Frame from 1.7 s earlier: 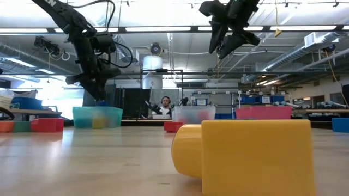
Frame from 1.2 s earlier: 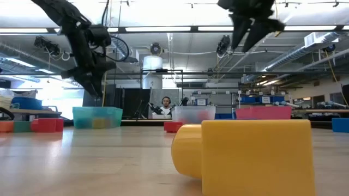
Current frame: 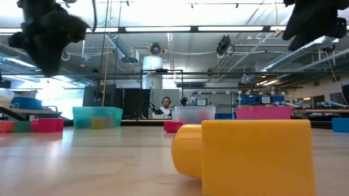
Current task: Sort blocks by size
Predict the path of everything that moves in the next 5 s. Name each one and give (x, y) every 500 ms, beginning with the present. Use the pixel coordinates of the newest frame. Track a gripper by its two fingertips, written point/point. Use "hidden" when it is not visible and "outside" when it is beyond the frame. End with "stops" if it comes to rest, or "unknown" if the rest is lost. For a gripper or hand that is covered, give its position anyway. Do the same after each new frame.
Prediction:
small orange-red block: (5, 127) (5, 127) (5, 127) (5, 127) (4, 127) (3, 127) (8, 125) (45, 110) (125, 84) (177, 88) (195, 114)
large red block: (47, 125) (47, 125) (47, 125) (47, 125) (39, 125) (29, 126) (29, 125) (35, 125) stops
long green block: (26, 126) (26, 126) (26, 126) (26, 126) (26, 126) hidden hidden (40, 126) stops
robot's left gripper: (51, 78)/(57, 76) (31, 89)/(34, 90) (21, 110)/(16, 112) (12, 119)/outside (20, 125)/(1, 129) (3, 128)/outside outside (23, 113)/(17, 116) (140, 77)/(143, 75) (183, 92)/(188, 91) (187, 100)/(192, 99)
robot's right gripper: (286, 43)/(292, 52) (278, 39)/(283, 50) (266, 46)/(273, 55) (260, 49)/(268, 57) (255, 52)/(263, 59) (253, 54)/(260, 60) (252, 52)/(259, 59) (251, 51)/(258, 58) (248, 49)/(256, 57) (238, 39)/(246, 49) (236, 39)/(245, 49)

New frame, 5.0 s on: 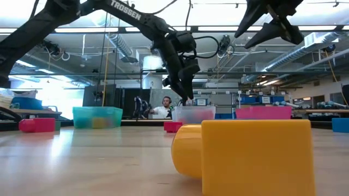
robot's left gripper: (187, 100)/(192, 99) (189, 90)/(196, 88) (207, 59)/(215, 55) (204, 62)/(216, 54) (155, 48)/(164, 36) (121, 54)/(126, 41) (121, 52)/(125, 39) (127, 44)/(132, 27) (128, 44)/(133, 26) (129, 42)/(135, 25) (130, 41)/(135, 25)
robot's right gripper: (236, 39)/(245, 49) (237, 41)/(246, 50) (272, 45)/(282, 55) (322, 24)/(327, 40) (281, 16)/(277, 41) outside outside outside outside outside outside

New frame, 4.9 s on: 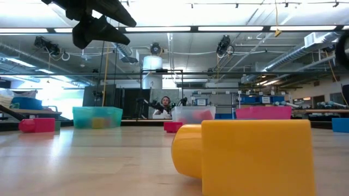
small red block: hidden (280, 62) (236, 46) (201, 52) (192, 79) (184, 103) (185, 113) (185, 119) stops
robot's left gripper: (130, 42)/(136, 25) (130, 41)/(136, 25) (143, 18)/outside (150, 37)/(154, 22) (119, 51)/(119, 40) (116, 55)/(116, 46) (118, 51)/(119, 43) (118, 53)/(121, 48) (102, 73)/(109, 73) (56, 101)/(64, 104) (39, 116)/(49, 119)
robot's right gripper: outside outside/(342, 89) (223, 39)/(226, 50) (180, 37)/(186, 47) (172, 83)/(181, 86) (178, 102)/(189, 105) (184, 98)/(198, 101) (202, 76)/(213, 80) (254, 69)/(266, 77) (267, 62)/(278, 73) (266, 61)/(277, 72)

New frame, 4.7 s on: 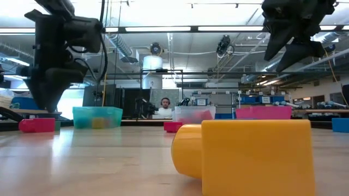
large red block: (37, 125) (37, 125) (37, 125) (38, 125) (42, 126) (42, 126) (58, 116) (101, 91) (103, 98) (98, 108) (99, 112)
robot's left gripper: (42, 109)/(51, 113) (44, 117)/(54, 119) (44, 116)/(54, 119) (39, 119)/(48, 123) (45, 124)/(55, 126) (40, 129)/(49, 134) (45, 130)/(50, 132) (112, 91)/(116, 90) (102, 98)/(107, 98) (99, 112)/(104, 113) (99, 112)/(105, 113)
robot's right gripper: (267, 62)/(278, 72) (266, 61)/(277, 72) (265, 60)/(276, 71) (263, 59)/(274, 71) (262, 58)/(273, 70) (259, 57)/(270, 69) (259, 57)/(270, 69) (252, 51)/(263, 65) (246, 49)/(258, 62) stops

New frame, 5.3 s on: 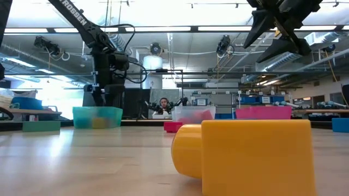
small blue block: hidden hidden hidden hidden hidden hidden (214, 136) (216, 136) hidden (230, 114) (210, 104)
yellow block with round stud: (244, 159) (244, 159) (244, 159) (244, 159) (244, 159) (246, 160) (253, 162) stops
robot's left gripper: (101, 111)/(109, 113) (113, 88)/(122, 86) (117, 72)/(125, 66) (104, 57)/(106, 44) (72, 38)/(63, 15) (70, 37)/(60, 13) (70, 37)/(61, 13) (70, 37)/(61, 13) (72, 35)/(62, 9) (76, 32)/(66, 7) (86, 28)/(82, 2)
robot's right gripper: (244, 49)/(257, 63) (243, 49)/(255, 62) (226, 18)/(232, 34) (232, 3)/(248, 24) (237, 59)/(276, 66) (227, 126)/(278, 126) (216, 126)/(266, 126) (190, 101)/(242, 108) (205, 155)/(255, 156) (189, 106)/(205, 108) (160, 60)/(167, 62)

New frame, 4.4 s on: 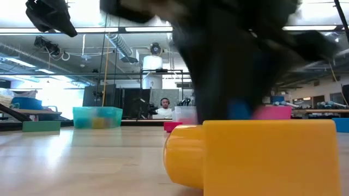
long green block: (41, 126) (41, 126) (41, 126) (41, 126) (41, 126) (41, 126) (41, 126) (41, 126) (52, 122) (87, 102) (134, 67)
small blue block: (234, 117) (214, 106) (194, 96) (189, 102) (190, 111) (190, 115) stops
robot's left gripper: (75, 34)/(65, 10) (82, 27)/(75, 0) (100, 35)/(104, 15) (107, 41)/(115, 25) (108, 42)/(116, 25) (98, 61)/(111, 49) (56, 84)/(67, 86) (42, 115)/(52, 119) (36, 130)/(41, 132) (108, 99)/(111, 98) (162, 44)/(163, 41)
robot's right gripper: (215, 143)/(233, 142) (158, 57)/(165, 59) (172, 80)/(176, 81) (188, 105)/(195, 105) (186, 102)/(194, 102) (199, 77)/(205, 79) (228, 73)/(235, 77) (236, 60)/(243, 67) (240, 54)/(246, 63) (252, 27)/(257, 37) (224, 5)/(224, 21)

